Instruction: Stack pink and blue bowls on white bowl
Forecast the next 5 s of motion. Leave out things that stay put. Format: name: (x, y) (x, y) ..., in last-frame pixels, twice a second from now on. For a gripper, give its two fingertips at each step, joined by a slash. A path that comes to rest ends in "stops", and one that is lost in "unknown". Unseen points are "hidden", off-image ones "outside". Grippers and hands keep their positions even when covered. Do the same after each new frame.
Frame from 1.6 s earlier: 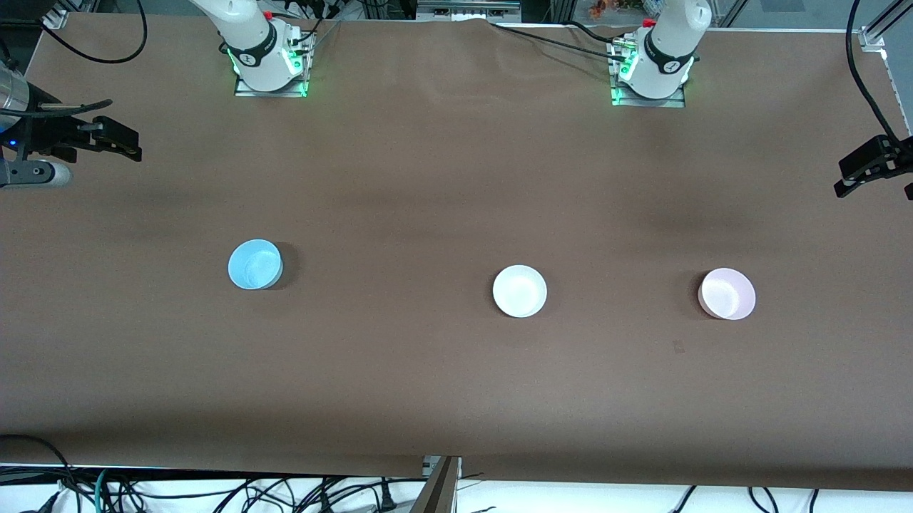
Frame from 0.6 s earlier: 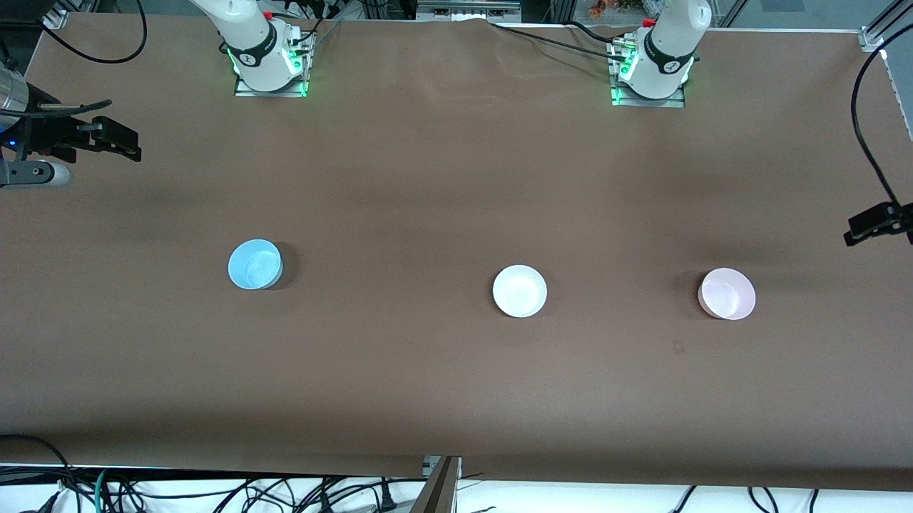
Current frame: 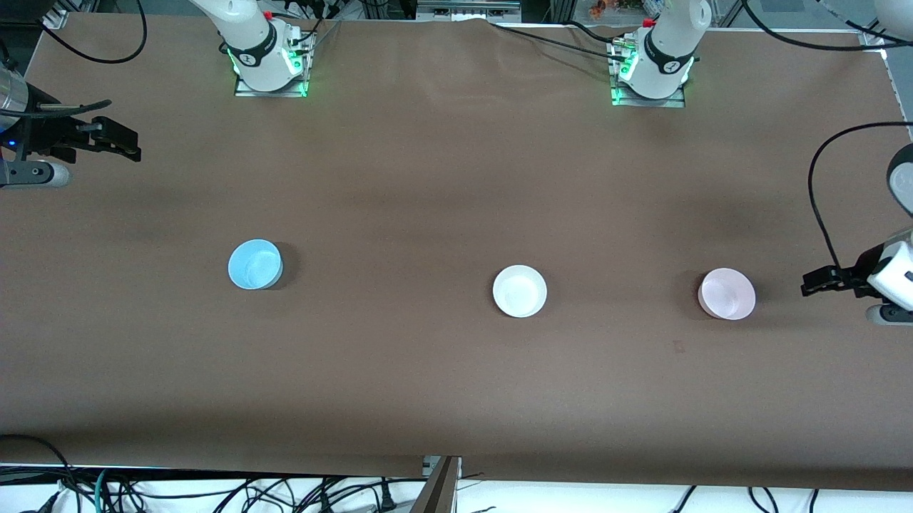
robot's left gripper: (805, 292)/(853, 292) (776, 297)/(818, 296) (756, 292)/(793, 291) (742, 288)/(777, 287) (739, 286)/(767, 286) (740, 287)/(758, 287) (741, 288)/(756, 288) (743, 288)/(754, 288) (745, 289)/(753, 289) stops
robot's right gripper: (76, 158)/(136, 156) (75, 158)/(135, 157) (91, 175)/(148, 174) (109, 210)/(162, 209) (140, 245)/(188, 244) (169, 271)/(211, 271) (187, 275)/(225, 276) (202, 273)/(238, 274) (211, 272)/(245, 273) (209, 271)/(242, 272) (202, 280)/(236, 278)

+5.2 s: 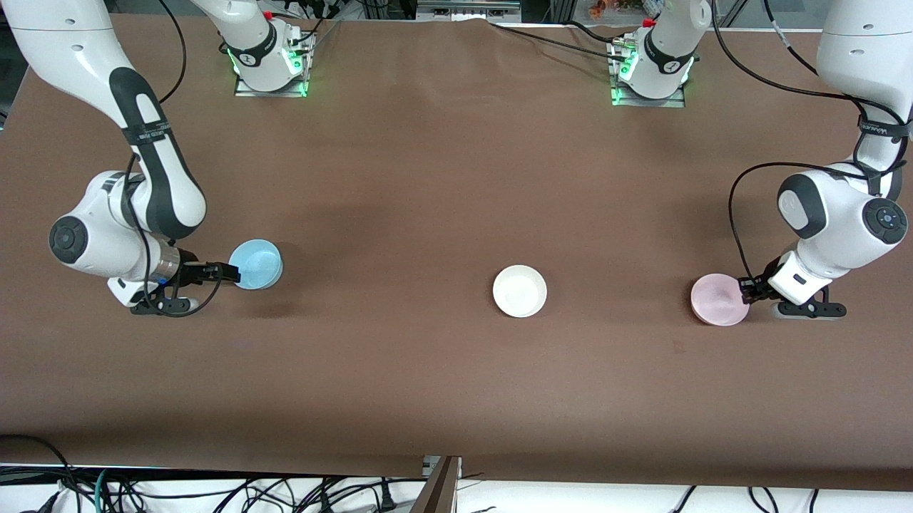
blue bowl: (255, 265) (255, 265) (256, 265) (257, 265) (262, 270) (270, 271) (302, 273) (338, 272) (374, 270) (400, 270) (422, 272)
pink bowl: (720, 299) (693, 313) (635, 303) (576, 292) (541, 283) (529, 288) (527, 289) (523, 289) stops
robot's left gripper: (746, 300)/(747, 300) (717, 313)/(718, 313) (660, 301)/(661, 301) (600, 285)/(601, 284) (561, 271)/(562, 271) (549, 277)/(550, 277) (549, 279)/(549, 278) (542, 277)/(543, 276) stops
robot's right gripper: (200, 281)/(236, 279) (207, 274)/(241, 273) (217, 272)/(245, 271) (230, 272)/(239, 271) (238, 273)/(238, 273) (242, 277)/(243, 276) (270, 279)/(271, 279) (318, 275)/(319, 275) (345, 272)/(346, 272) (380, 268)/(380, 268) (396, 267)/(396, 267)

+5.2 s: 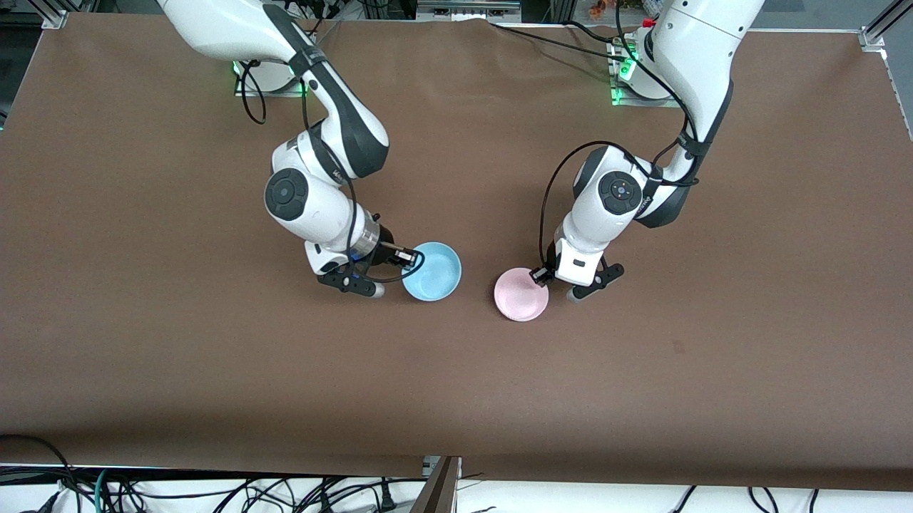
blue bowl: (431, 272) (461, 276) (499, 282) (516, 282) (520, 283) (523, 284) (522, 288) stops
robot's left gripper: (539, 283)/(545, 280) (546, 295)/(551, 292) (605, 301)/(611, 297) (733, 284)/(741, 280) (791, 263)/(802, 260) (798, 252)/(812, 250) (792, 247)/(808, 246) (786, 244)/(809, 242) (780, 243)/(818, 241) (778, 243)/(823, 240) (779, 242)/(836, 242)
robot's right gripper: (407, 266)/(408, 267) (436, 269)/(436, 270) (476, 276)/(476, 276) (491, 279)/(491, 279) (497, 279)/(498, 280) (498, 279)/(499, 279) (496, 282)/(497, 282) (498, 281)/(499, 281) (477, 279)/(506, 283) (380, 286)/(423, 281) (262, 260)/(312, 248)

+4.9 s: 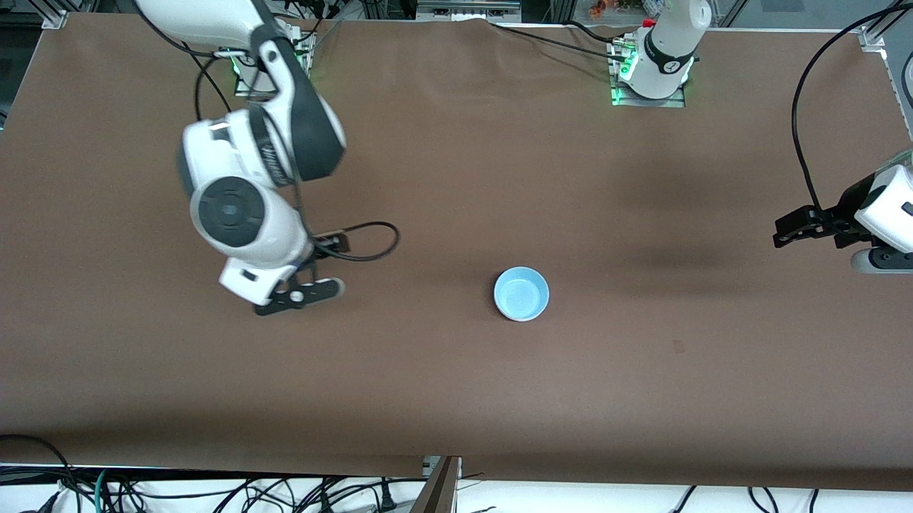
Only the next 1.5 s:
robot's right gripper: (281, 265)/(330, 253) (159, 226)/(216, 216) (69, 183)/(130, 176) (73, 166)/(134, 162)

